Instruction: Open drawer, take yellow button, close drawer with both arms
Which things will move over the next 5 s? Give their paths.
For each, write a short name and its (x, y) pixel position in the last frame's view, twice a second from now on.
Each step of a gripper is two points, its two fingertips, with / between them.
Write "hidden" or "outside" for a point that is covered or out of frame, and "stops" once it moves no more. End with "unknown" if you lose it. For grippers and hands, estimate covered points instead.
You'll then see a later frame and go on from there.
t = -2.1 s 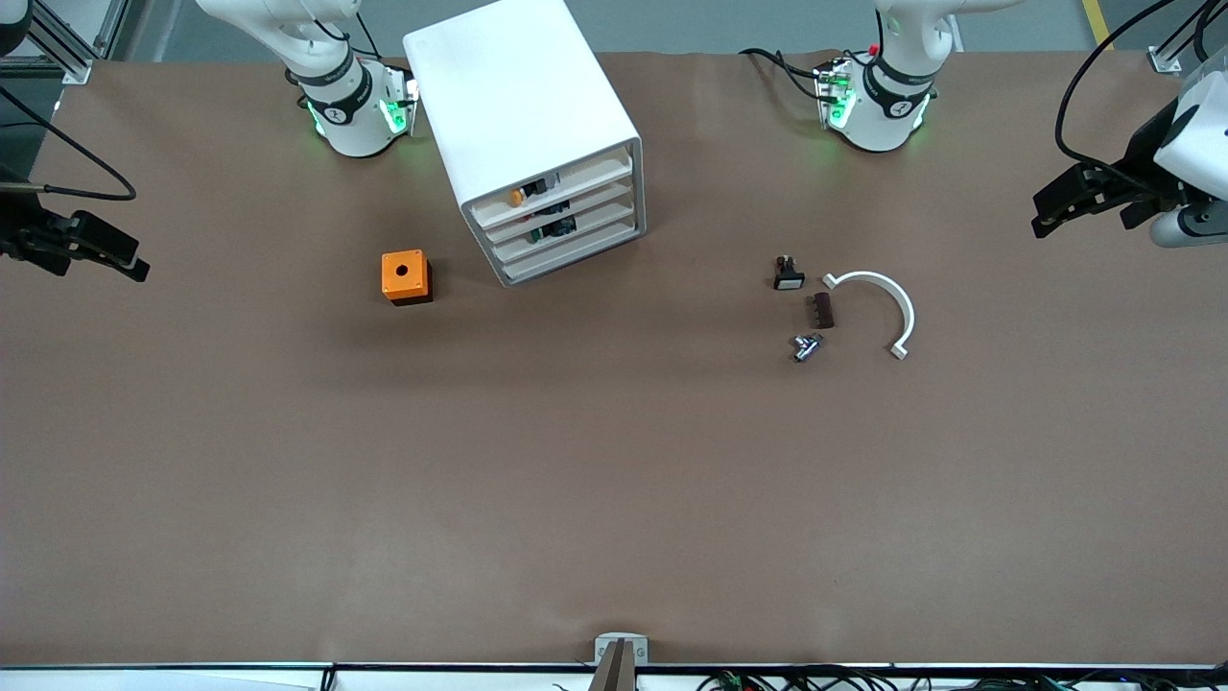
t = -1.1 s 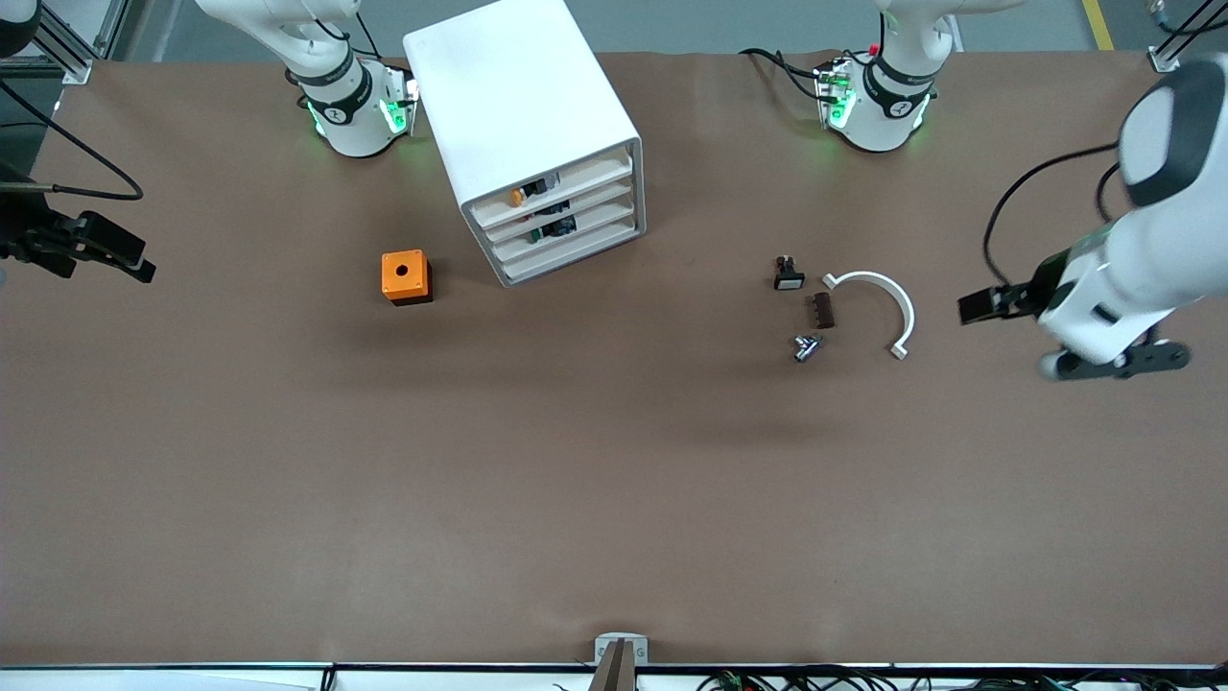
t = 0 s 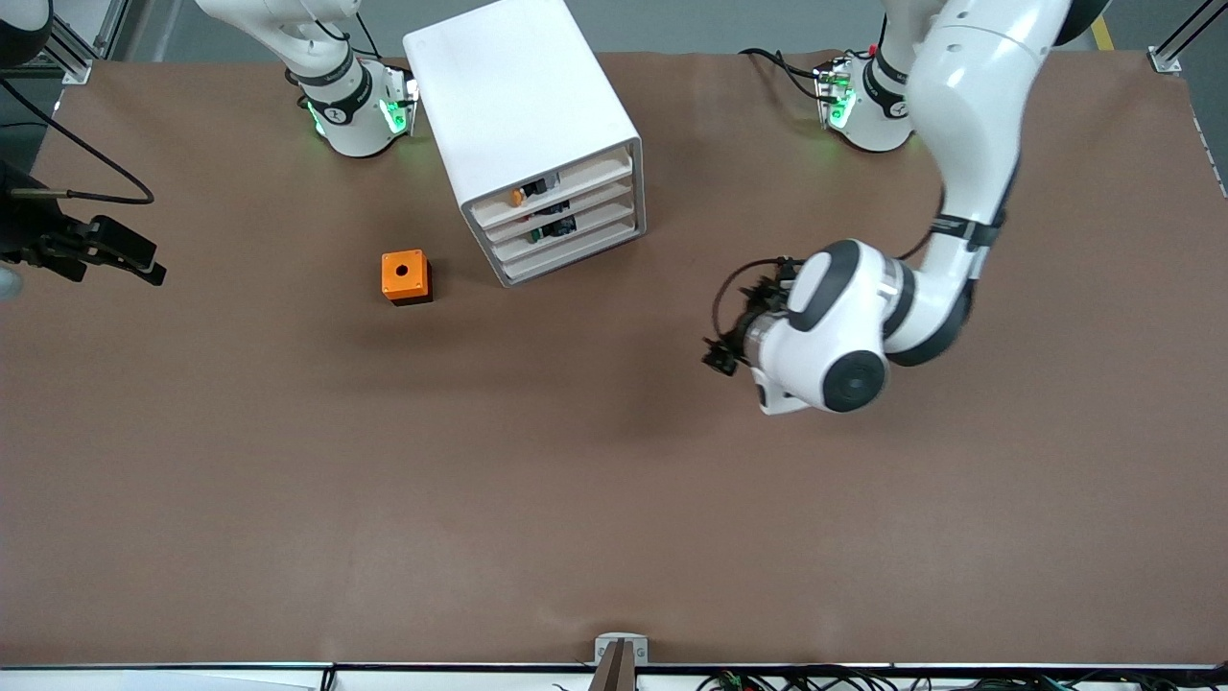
white top drawer: (528, 127) (528, 127) (528, 127) (528, 127) (528, 127) (536, 145) (565, 209) stops
yellow push button with black body: (528, 192) (528, 192) (528, 192) (528, 192) (528, 192) (539, 205) (573, 257) (572, 265) (572, 265) (565, 268) (553, 273)
robot's left gripper: (710, 337)/(742, 290) (637, 303)/(646, 248) (604, 250)/(596, 209) (598, 202)/(592, 175) (589, 182)/(586, 170) (592, 189)/(590, 183) (632, 252)/(630, 246) (658, 289)/(653, 253) (739, 346)/(740, 297) (803, 375)/(805, 322) (812, 395)/(827, 340)
robot's right gripper: (86, 275)/(159, 278) (88, 272)/(161, 276) (91, 270)/(165, 273) (97, 268)/(170, 271) (159, 249)/(224, 271) (255, 224)/(305, 267) (386, 224)/(425, 273) (506, 231)/(536, 281) (557, 225)/(585, 273) (577, 224)/(603, 265) (576, 247)/(587, 263)

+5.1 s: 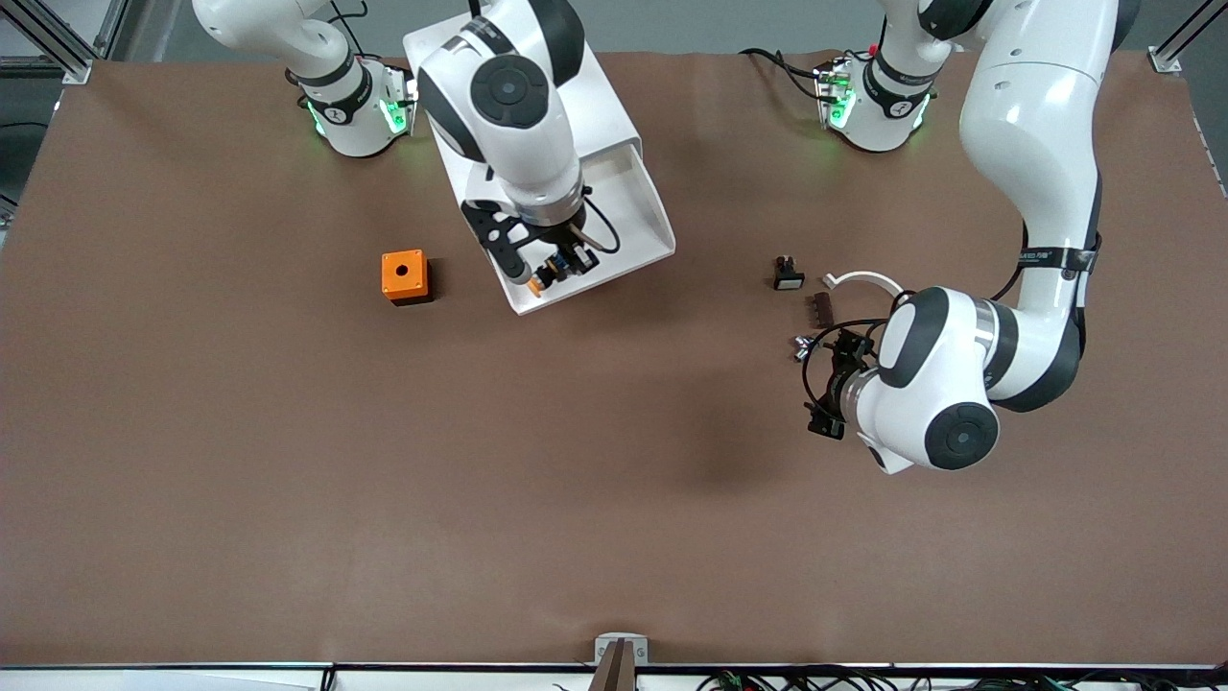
white top drawer: (566, 213) (566, 213) (566, 213) (565, 211) (559, 198) (553, 186) (543, 163) (533, 139) (528, 127) stops
yellow push button with black body: (551, 274) (443, 309) (308, 362) (215, 406) (243, 423) (271, 440) stops
robot's left gripper: (811, 399)/(828, 344) (806, 402)/(840, 352) (715, 383)/(762, 348) (637, 340)/(690, 318) (605, 308)/(658, 289) (575, 267)/(628, 247) (557, 235)/(608, 213) (545, 208)/(594, 187) (553, 220)/(602, 197) (651, 333)/(698, 297) (744, 389)/(793, 352)
robot's right gripper: (568, 251)/(579, 266) (457, 278)/(475, 291) (308, 328)/(329, 336) (211, 378)/(231, 380) (239, 407)/(258, 407) (264, 417)/(281, 418) (262, 418)/(289, 419) (225, 419)/(275, 421) (170, 384)/(228, 387) (111, 331)/(178, 332) (82, 292)/(152, 294)

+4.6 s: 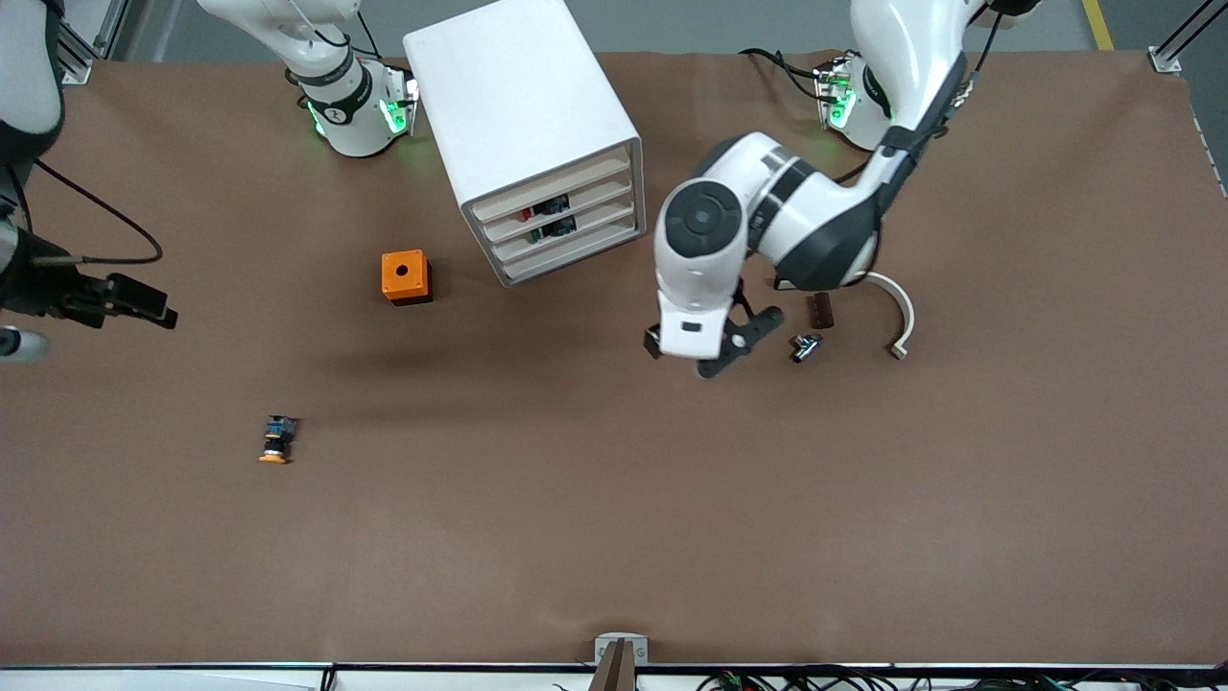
robot's left gripper: (670, 346)/(716, 310) (765, 398)/(815, 362) (891, 419)/(952, 388) (982, 384)/(1054, 357) (1032, 318)/(1111, 297) (1041, 257)/(1120, 242) (1036, 227)/(1114, 214) (1022, 211)/(1101, 200) (1021, 210)/(1101, 203) (1029, 211)/(1110, 202) (1031, 213)/(1112, 205)
robot's right gripper: (103, 320)/(171, 321) (84, 289)/(153, 292) (86, 270)/(157, 278) stops

